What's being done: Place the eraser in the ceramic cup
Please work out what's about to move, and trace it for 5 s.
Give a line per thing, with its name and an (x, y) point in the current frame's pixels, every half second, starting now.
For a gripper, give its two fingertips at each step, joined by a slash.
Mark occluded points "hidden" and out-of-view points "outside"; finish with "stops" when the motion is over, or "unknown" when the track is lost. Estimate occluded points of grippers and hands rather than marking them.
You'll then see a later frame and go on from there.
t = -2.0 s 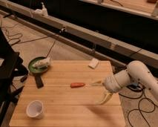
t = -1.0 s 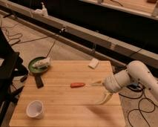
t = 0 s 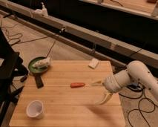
robot's right gripper: (98, 103)/(92, 85) (98, 102)/(92, 84) (84, 92)/(80, 77) (63, 86)/(60, 72) (56, 86)/(54, 72) (55, 85)/(54, 71) (50, 88)/(49, 75) (46, 89)/(45, 77) (43, 85)/(42, 73) (42, 86)/(42, 74) (41, 88)/(42, 75)

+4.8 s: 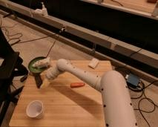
black eraser: (39, 82) (39, 82) (39, 82) (39, 82) (38, 81) (37, 81) (36, 80) (37, 80) (39, 81) (41, 82) (40, 90)
robot's right gripper: (42, 87)/(42, 75) (42, 90)/(43, 77) (42, 91)/(44, 78) (41, 91)/(44, 78) (39, 90)/(43, 78) (37, 86)/(39, 79) (39, 81)/(39, 80) (41, 80)/(41, 79) (44, 85)/(44, 85) (46, 82)/(46, 81) (47, 87)/(46, 86)

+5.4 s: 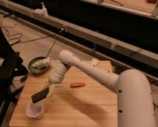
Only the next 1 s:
black eraser: (40, 95) (39, 100) (38, 104)
robot's right gripper: (46, 95)/(46, 94) (46, 101)/(45, 100) (47, 106)/(41, 99)

